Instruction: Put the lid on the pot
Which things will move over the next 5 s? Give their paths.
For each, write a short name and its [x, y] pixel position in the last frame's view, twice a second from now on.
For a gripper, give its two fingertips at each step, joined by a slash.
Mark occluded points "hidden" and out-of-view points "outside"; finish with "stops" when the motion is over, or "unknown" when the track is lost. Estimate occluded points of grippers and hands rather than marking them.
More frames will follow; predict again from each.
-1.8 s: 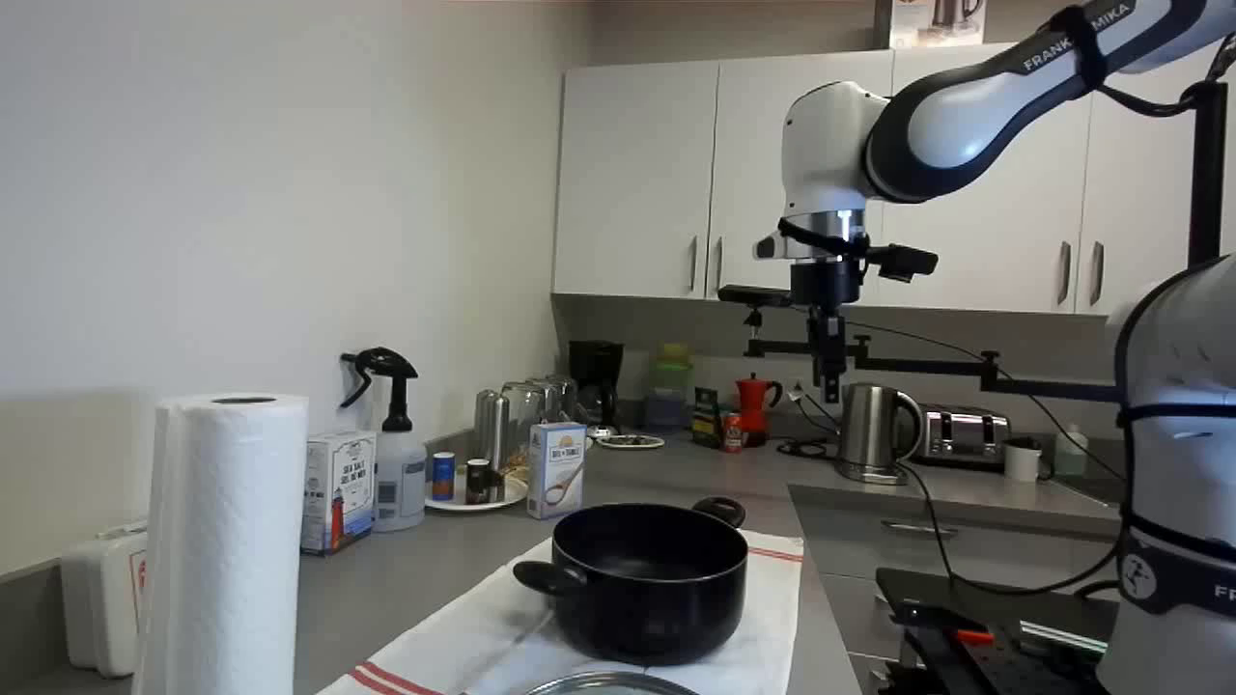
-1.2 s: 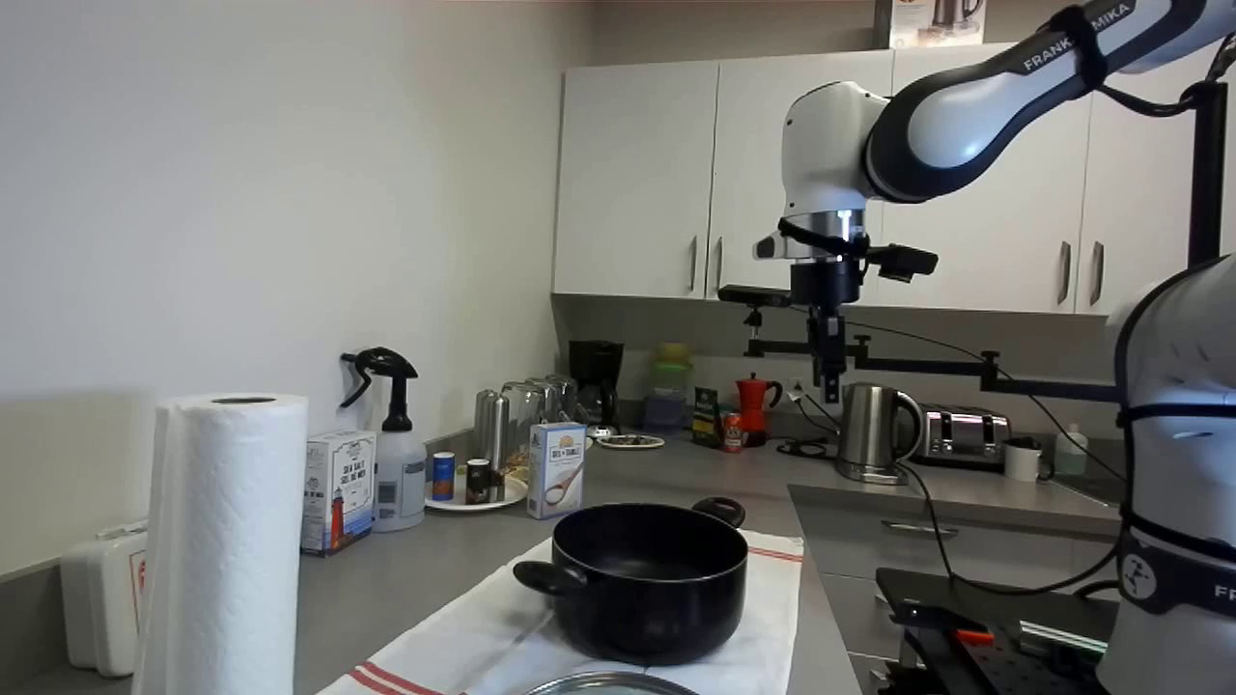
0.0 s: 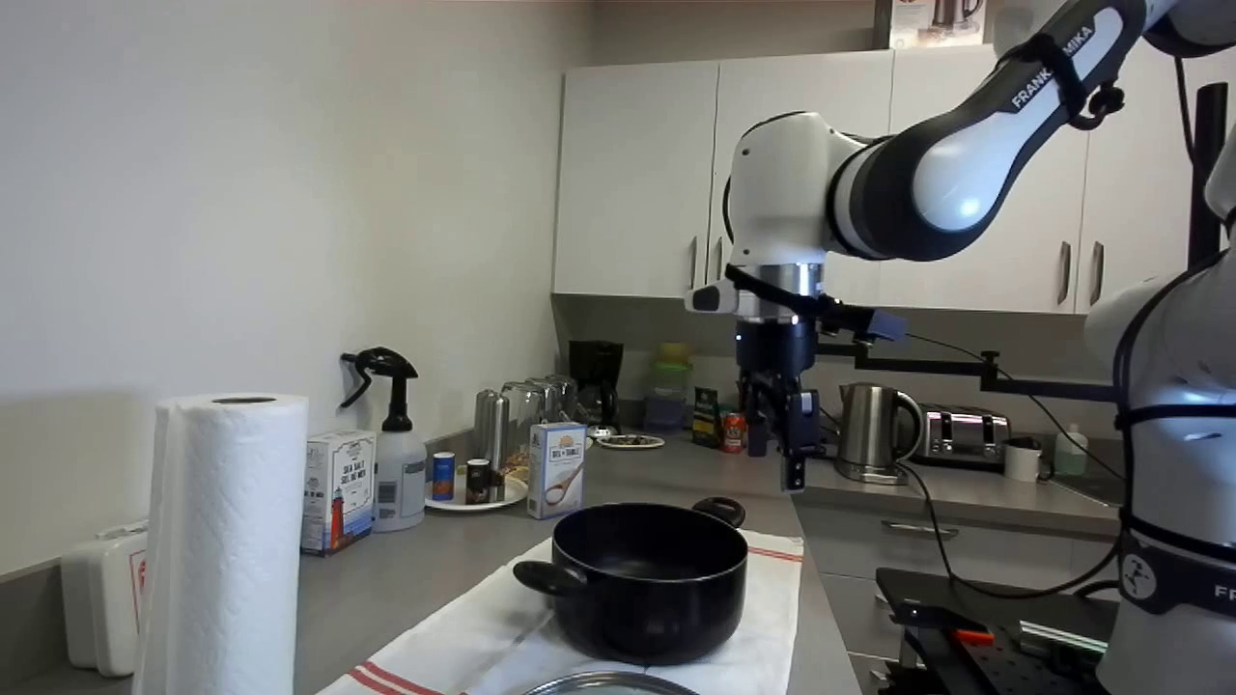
glass pot lid: [610, 691] [610, 691] [610, 691] [610, 691] [610, 691] [610, 691] [611, 690] [615, 687] [626, 658] [629, 585] [632, 530]
gripper: [757, 453]/[789, 487] [680, 507]/[722, 548] [620, 581]/[672, 630] [609, 667]/outside outside outside outside outside [618, 611]/[659, 639] [621, 525]/[648, 545] [630, 483]/[643, 498]

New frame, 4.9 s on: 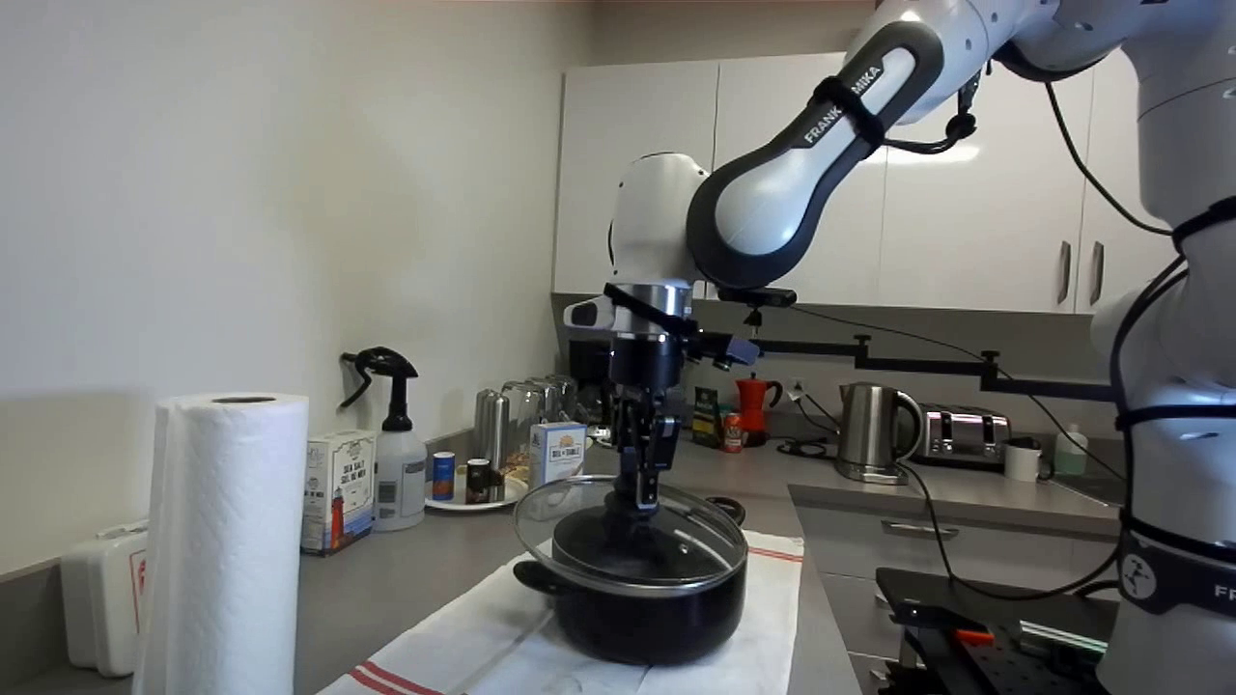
glass pot lid: [631, 535] [634, 517] [640, 515] [645, 522] [646, 532] [644, 531] [649, 532] stops
gripper: [627, 491]/[643, 507] [636, 476]/[643, 487] [641, 482]/[644, 492] [647, 490]/[649, 500] [646, 499]/[648, 510] [645, 499]/[647, 509] [649, 501]/[651, 512] [654, 499]/[656, 510] stops

